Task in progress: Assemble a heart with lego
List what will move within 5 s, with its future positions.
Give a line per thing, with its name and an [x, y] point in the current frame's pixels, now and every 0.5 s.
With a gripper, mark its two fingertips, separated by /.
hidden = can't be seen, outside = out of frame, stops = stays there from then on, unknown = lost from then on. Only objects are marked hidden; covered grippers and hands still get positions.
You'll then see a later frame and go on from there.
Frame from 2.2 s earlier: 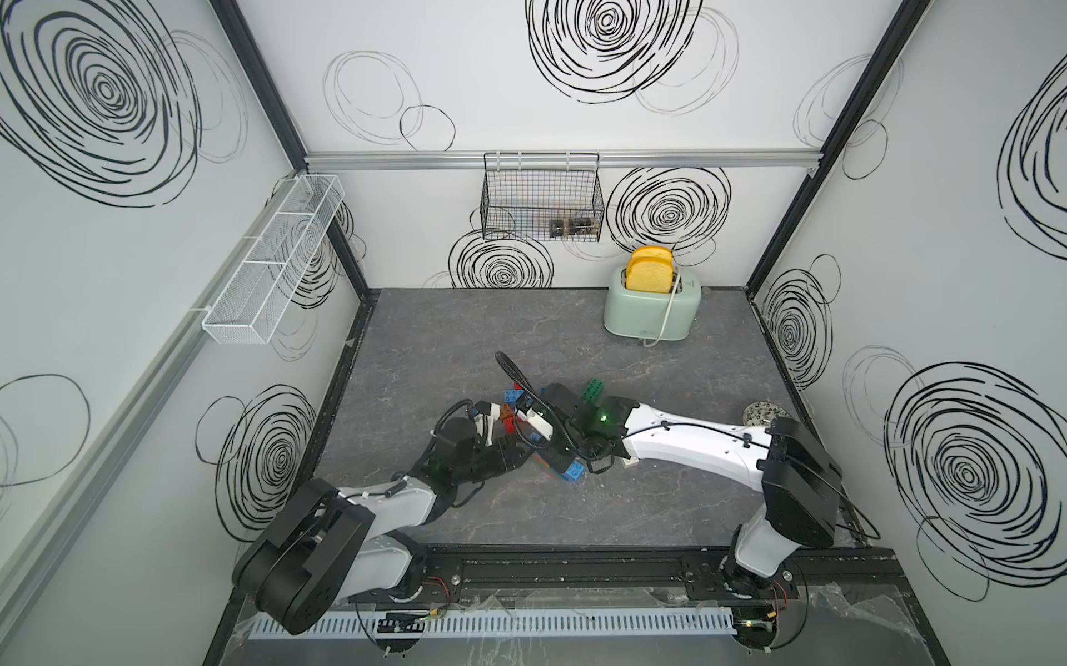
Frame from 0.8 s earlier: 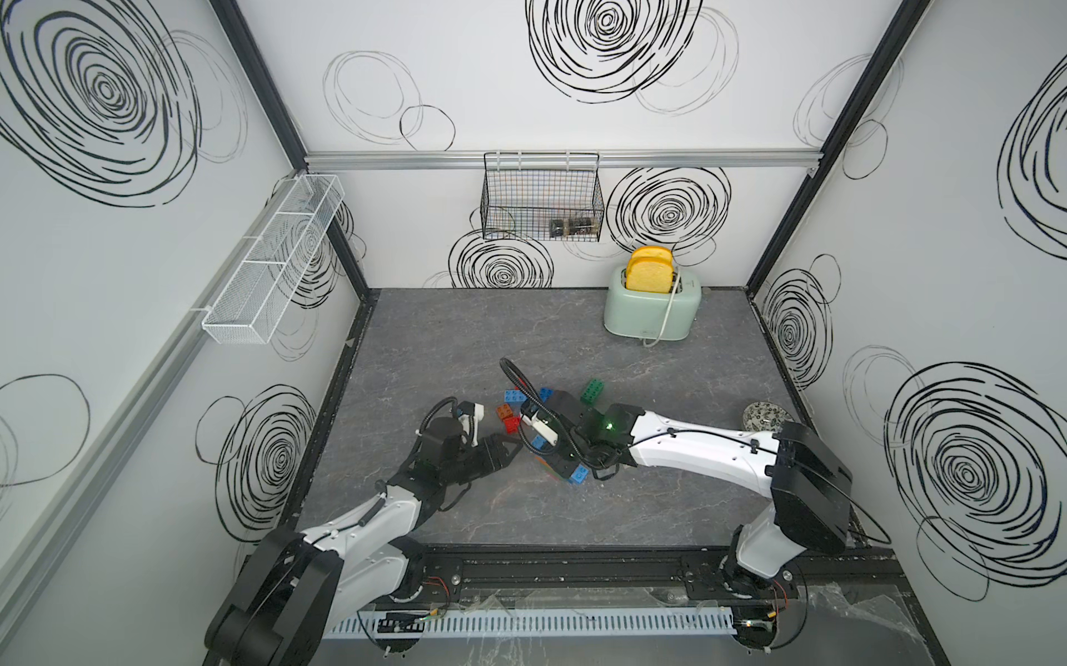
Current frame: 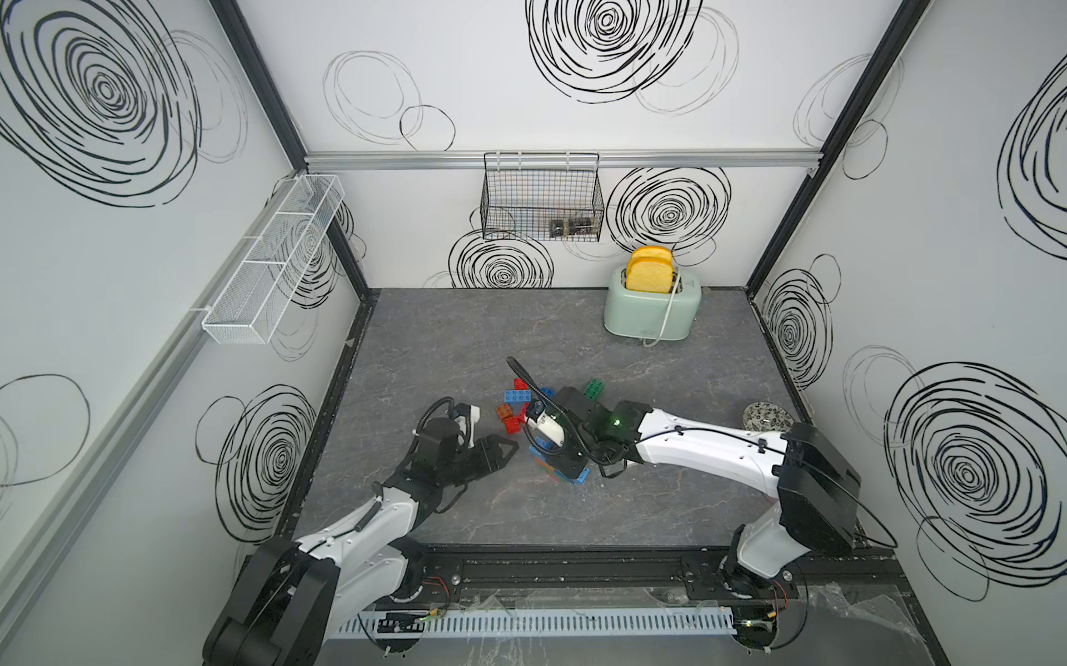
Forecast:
multicolored lego heart: [560, 461] [560, 461] [560, 461] [541, 469] [525, 475] stops
left gripper: [518, 441]/[512, 453] [514, 436]/[507, 448] [510, 436]/[504, 448] [499, 423]/[494, 436] [492, 423]/[485, 438] [492, 423]/[485, 438] [510, 434]/[504, 447] [523, 456]/[522, 479] [525, 460]/[523, 484] stops
right gripper: [558, 470]/[572, 478] [560, 470]/[574, 480] [560, 470]/[574, 480] [545, 466]/[560, 476] [520, 466]/[533, 475] [522, 458]/[535, 465] [528, 445]/[543, 454] [552, 431]/[570, 442] [557, 434]/[575, 446] stops

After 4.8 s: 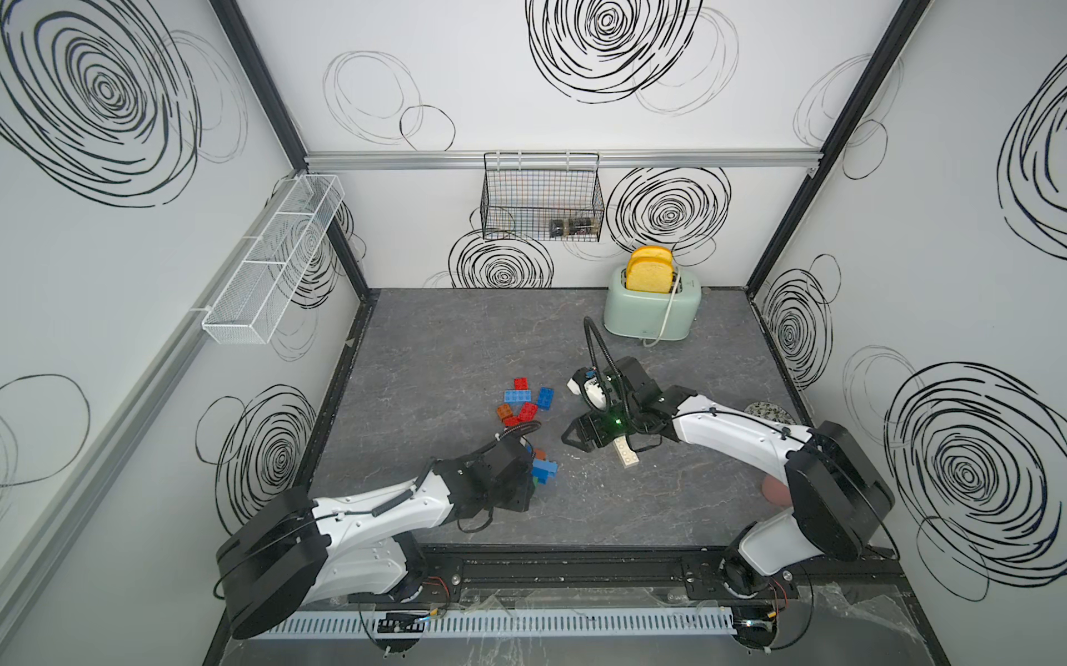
multicolored lego heart: [528, 471] [530, 470] [511, 460] [480, 445] [457, 428] [438, 411] stops
left gripper: [532, 458]/[525, 483] [533, 458]/[525, 483] [512, 446]/[512, 471] [481, 430]/[489, 453] [458, 414]/[467, 436] [447, 402]/[455, 426] [495, 418]/[500, 444] [517, 423]/[528, 442] [510, 416]/[529, 426] stops

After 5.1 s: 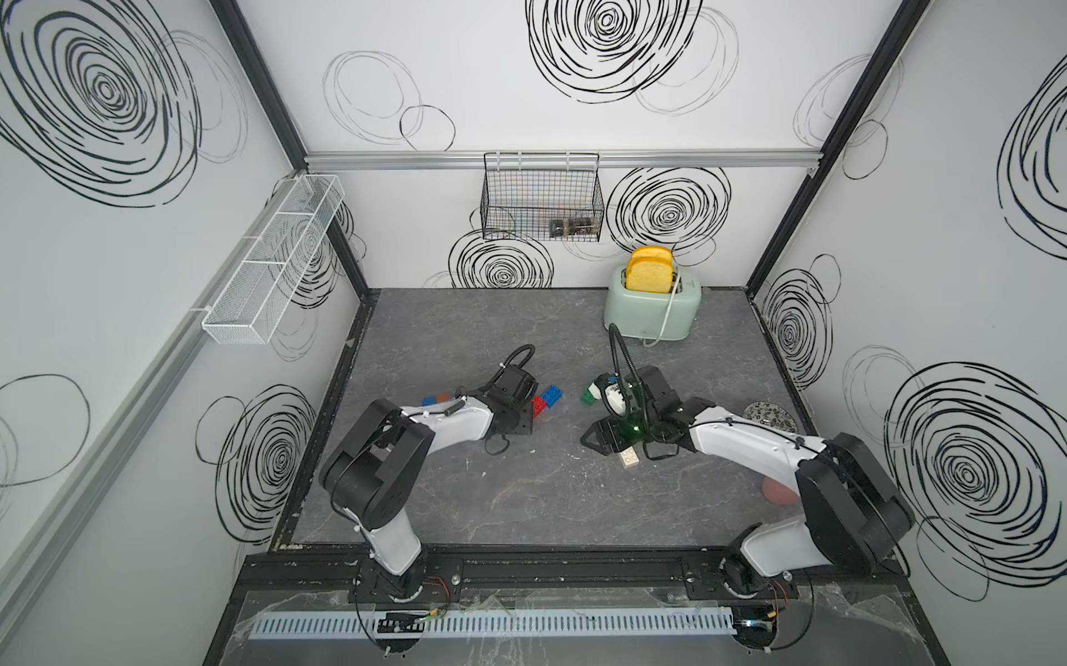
left gripper: [510, 416]/[530, 423] [515, 421]/[532, 426] [518, 416]/[533, 421] [527, 443]/[542, 448] [537, 459]/[553, 464] [539, 461]/[557, 466] [533, 451]/[539, 468] [530, 447]/[529, 471] [527, 447]/[525, 470] [513, 444]/[510, 466] [505, 448]/[503, 469]
right gripper: [580, 441]/[598, 453] [580, 441]/[598, 453] [580, 441]/[598, 453] [582, 441]/[600, 453] [582, 443]/[602, 454] [586, 443]/[606, 456] [602, 447]/[622, 454] [613, 454]/[633, 453] [607, 456]/[626, 455] [574, 457]/[586, 467] [551, 464]/[553, 480]

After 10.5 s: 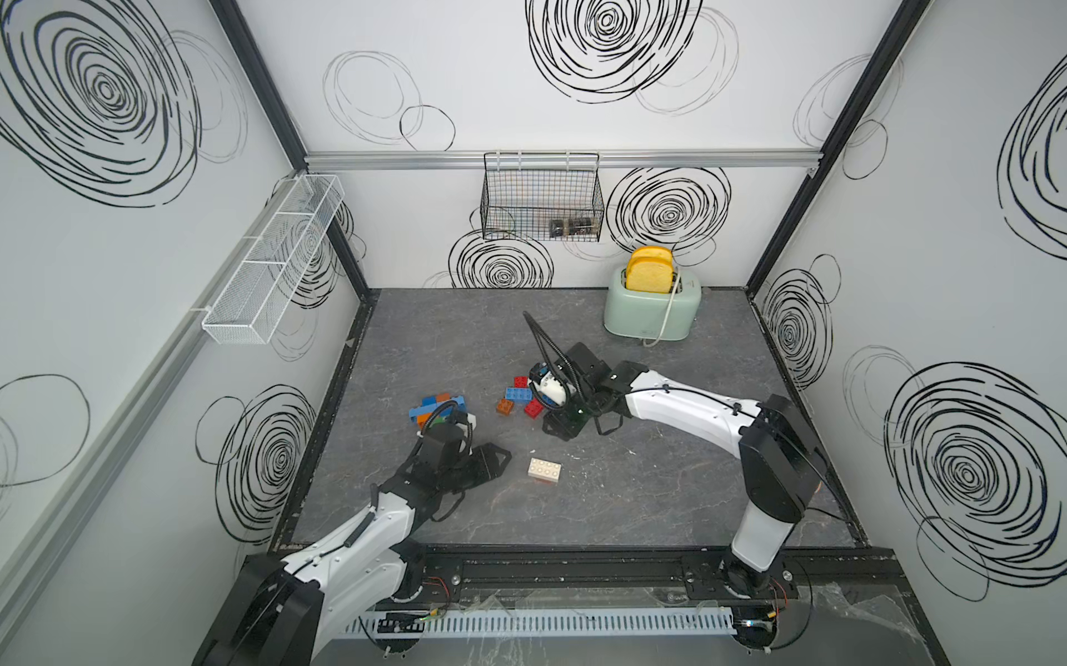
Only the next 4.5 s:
right gripper: [544, 426]/[563, 438] [557, 420]/[574, 431] [547, 416]/[562, 430] [535, 405]/[549, 418] [527, 395]/[540, 408] stops

